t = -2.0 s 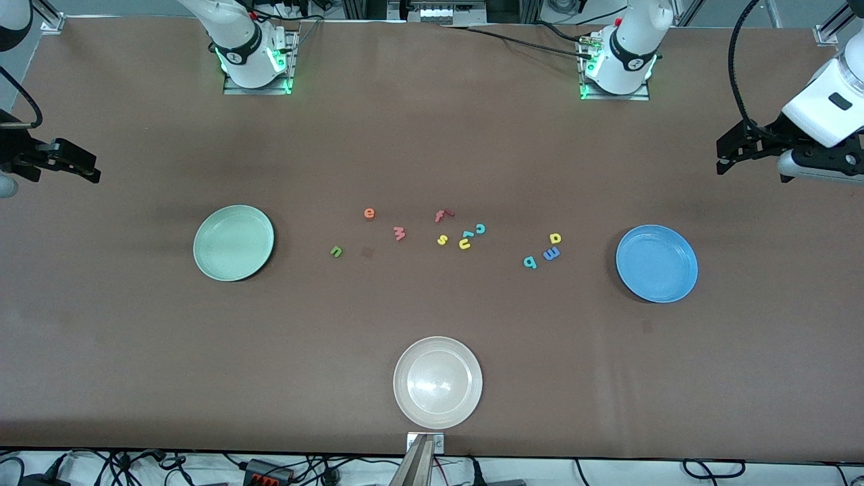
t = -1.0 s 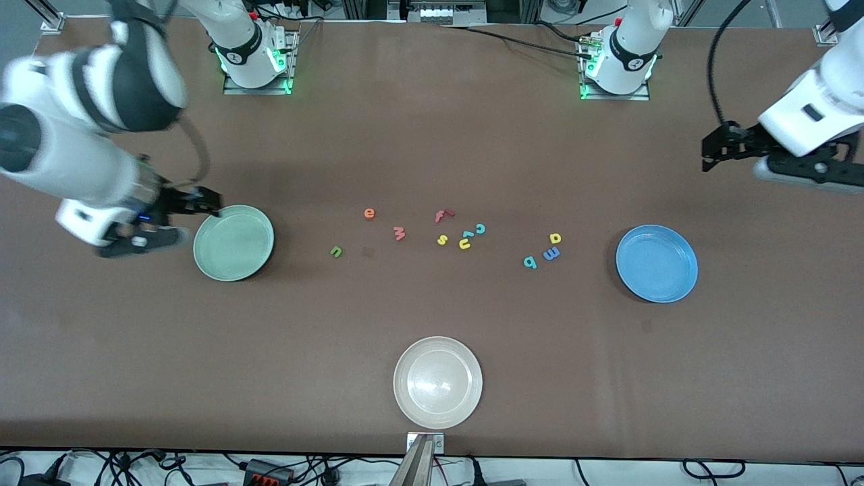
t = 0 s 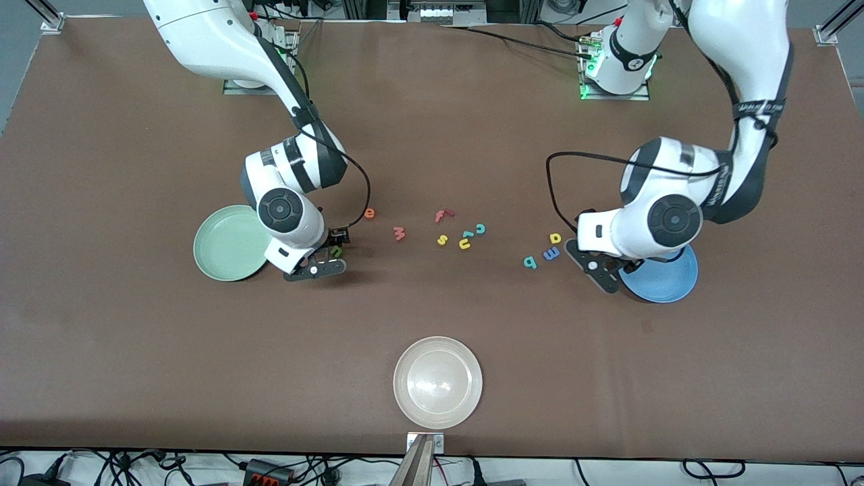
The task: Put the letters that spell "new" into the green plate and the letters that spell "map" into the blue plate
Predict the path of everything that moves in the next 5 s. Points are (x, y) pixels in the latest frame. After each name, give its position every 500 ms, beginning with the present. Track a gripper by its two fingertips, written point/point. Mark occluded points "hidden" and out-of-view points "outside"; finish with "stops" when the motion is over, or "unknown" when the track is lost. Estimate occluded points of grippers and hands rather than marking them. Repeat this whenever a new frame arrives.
green letter n: (336, 251) hidden hidden hidden hidden hidden hidden hidden (242, 235) stops
blue letter m: (551, 252) hidden hidden hidden hidden hidden hidden hidden hidden hidden (647, 252)
robot's left gripper: (584, 230)/(612, 259) (557, 250)/(577, 277) (554, 247)/(570, 270) (540, 241)/(554, 262) (544, 244)/(554, 257) (545, 246)/(551, 254) (563, 241)/(569, 249) (659, 253)/(668, 259) (649, 252)/(658, 257) (632, 241)/(662, 254) (563, 237)/(599, 237)
robot's right gripper: (309, 249)/(338, 244) (321, 251)/(349, 246) (323, 255)/(348, 242) (326, 254)/(347, 243) (332, 252)/(340, 247) (325, 253)/(334, 249) (249, 243)/(260, 241) (233, 231)/(243, 230) (227, 235)/(261, 231) (313, 224)/(348, 221) (355, 210)/(385, 212)

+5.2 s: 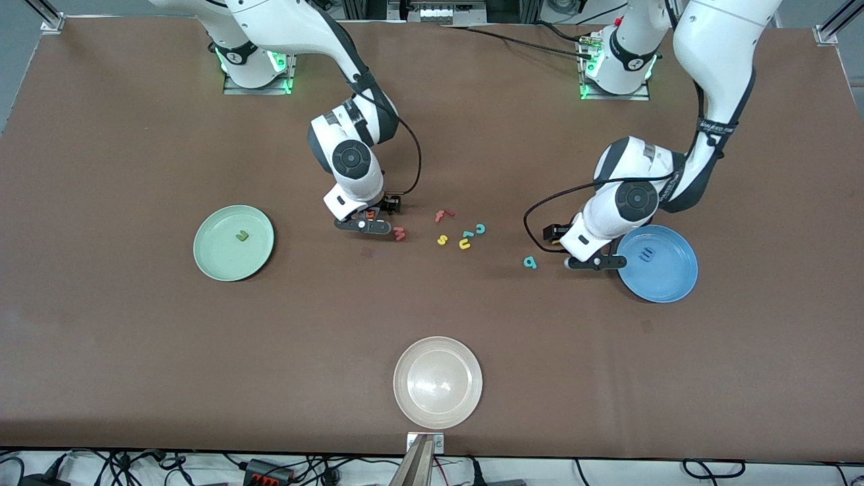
orange letter e: (369, 212) (369, 212) hidden hidden hidden hidden hidden (252, 228) stops
robot's left gripper: (552, 239)/(586, 238) (545, 240)/(568, 239) (551, 240)/(562, 239) (564, 238)/(574, 237) (639, 249)/(650, 251) (630, 261)/(644, 266) (602, 260)/(639, 275) (544, 257)/(580, 259) (516, 261)/(550, 259) (520, 263)/(544, 262) (527, 264)/(536, 264)
robot's right gripper: (361, 209)/(389, 212) (365, 212)/(384, 213) (366, 217)/(375, 218) (276, 234)/(286, 235) (244, 223)/(254, 223) (240, 229)/(259, 230) (258, 240)/(295, 239) (329, 228)/(364, 222) (374, 229)/(396, 222) (383, 233)/(404, 226) (389, 234)/(410, 227)

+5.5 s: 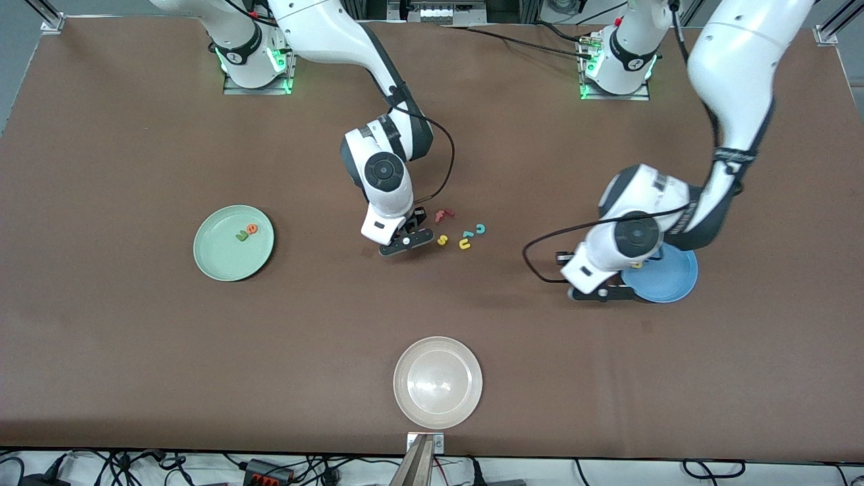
robot's left gripper: (570, 263)/(581, 263) (653, 256)/(665, 256) (666, 260)/(680, 262) (665, 266)/(706, 273) (709, 229)/(763, 236) (726, 194)/(782, 196) (735, 189)/(790, 191) (742, 190)/(797, 194) stops
robot's right gripper: (395, 235)/(407, 231) (371, 244)/(381, 241) (256, 250)/(267, 248) (225, 237)/(235, 236) (213, 240)/(223, 239) (204, 247)/(237, 243) (201, 257)/(238, 254) (210, 250)/(247, 256) (122, 232)/(167, 235) (32, 212)/(80, 221) (19, 190)/(71, 195)

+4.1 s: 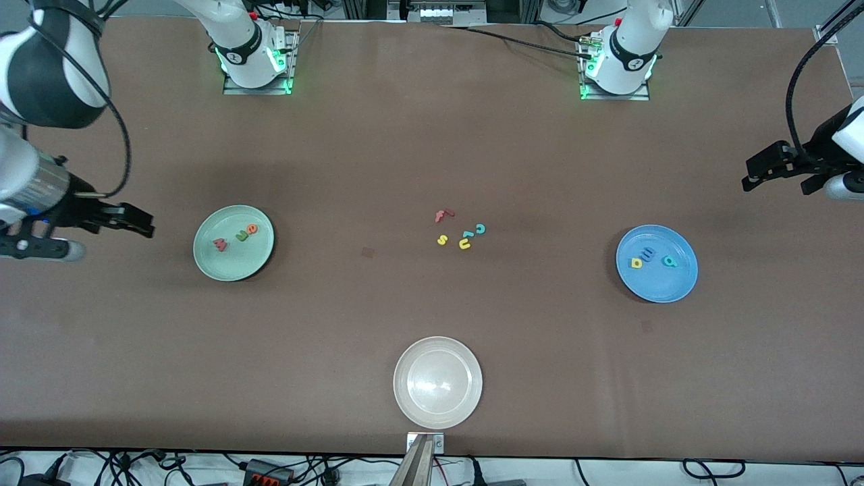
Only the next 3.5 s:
robot's right gripper: (100, 230)/(148, 233) (24, 206)/(73, 214) (21, 188)/(74, 193) (36, 165)/(88, 170) (42, 143)/(93, 147) stops

